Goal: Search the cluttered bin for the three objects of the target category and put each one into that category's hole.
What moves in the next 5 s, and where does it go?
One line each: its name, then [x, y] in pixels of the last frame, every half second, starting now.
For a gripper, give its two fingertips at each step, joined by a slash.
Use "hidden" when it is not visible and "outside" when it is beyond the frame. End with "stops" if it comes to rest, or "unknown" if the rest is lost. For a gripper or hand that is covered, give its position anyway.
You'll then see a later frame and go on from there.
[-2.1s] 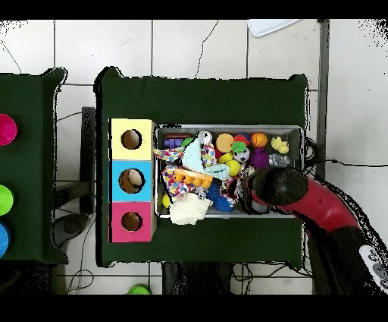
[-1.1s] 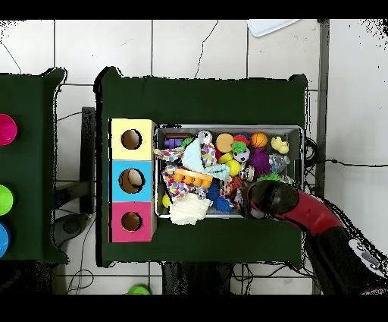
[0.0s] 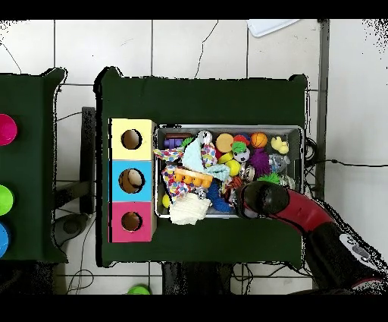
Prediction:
orange striped tiger toy: [232, 187] [233, 186] [240, 184] [243, 183] [244, 183] [244, 183] [244, 183] [244, 183] [244, 183] [241, 183] [236, 181]
gripper: [226, 197]/[236, 199] [229, 195]/[239, 198] [235, 190]/[245, 192] [238, 188]/[247, 190] [235, 187]/[245, 189] [236, 186]/[246, 188] [238, 185]/[248, 188] [241, 183]/[252, 186] [241, 182]/[251, 185] [235, 179]/[245, 182] [229, 175]/[239, 178]

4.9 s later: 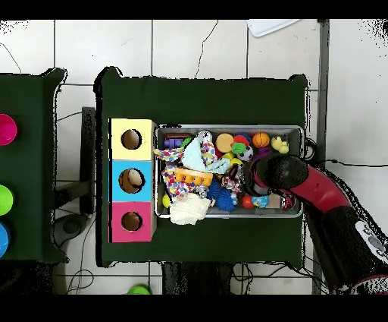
gripper: [230, 176]/[239, 179] [233, 169]/[242, 173] [242, 161]/[252, 164] [247, 162]/[257, 166] [248, 164]/[258, 168] [245, 172]/[255, 175] [239, 179]/[249, 183] [237, 181]/[247, 185] [235, 184]/[245, 188] [232, 185]/[242, 189] [237, 186]/[237, 186]

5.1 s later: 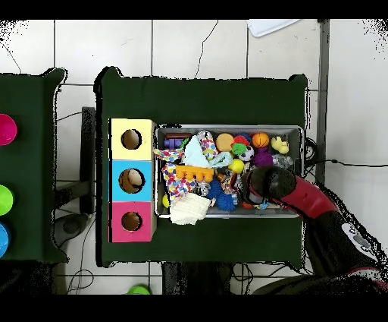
orange striped tiger toy: [233, 182] [239, 181] [248, 180] [253, 181] [245, 185] [215, 195] [178, 211] [155, 225] [150, 236] [149, 248] [138, 257]
gripper: [237, 186]/[237, 186] [240, 184]/[240, 184] [245, 188]/[245, 188] [251, 187]/[251, 187] [244, 186]/[244, 186] [215, 194]/[215, 194] [180, 209]/[181, 209] [151, 229]/[151, 229] [151, 236]/[151, 236] [151, 244]/[152, 244] [138, 256]/[138, 256]

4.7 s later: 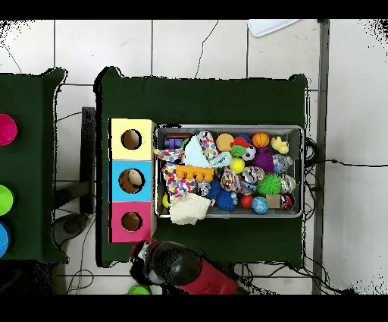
orange striped tiger toy: [145, 253] [134, 260] [125, 264] [120, 264] [116, 265] [115, 263] [116, 261] [117, 259] [116, 255] [115, 248] [116, 243]
gripper: [144, 252]/[144, 252] [128, 265]/[129, 265] [123, 263]/[123, 263] [117, 266]/[118, 266] [114, 267]/[115, 267] [114, 264]/[114, 264] [114, 261]/[115, 261] [116, 259]/[116, 259] [114, 254]/[114, 254] [113, 246]/[113, 246] [112, 241]/[113, 242]

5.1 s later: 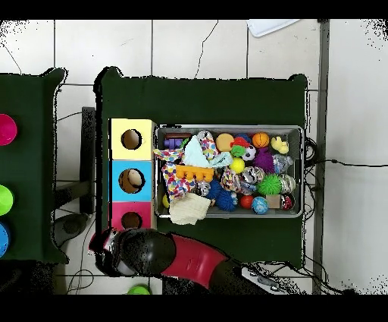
orange striped tiger toy: [116, 242] [120, 237] [123, 234] [123, 234] [123, 236] [123, 237] [123, 237] [123, 236] [124, 234] [125, 232] [126, 230]
gripper: [113, 241]/[113, 241] [118, 238]/[118, 238] [122, 232]/[123, 232] [121, 235]/[121, 235] [121, 239]/[121, 239] [121, 240]/[121, 240] [120, 239]/[121, 239] [120, 238]/[121, 238] [121, 236]/[122, 236] stops

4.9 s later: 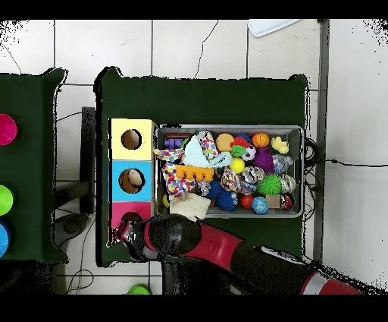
orange striped tiger toy: [125, 231] [128, 225] stops
gripper: [122, 234]/[122, 234] [117, 232]/[128, 237] [117, 233]/[128, 237] [117, 233]/[128, 237] [119, 237]/[130, 241] [126, 227]/[138, 231] [147, 207]/[160, 209] [166, 180]/[178, 182] [184, 162]/[196, 164] [206, 144]/[219, 146] [233, 125]/[246, 125]

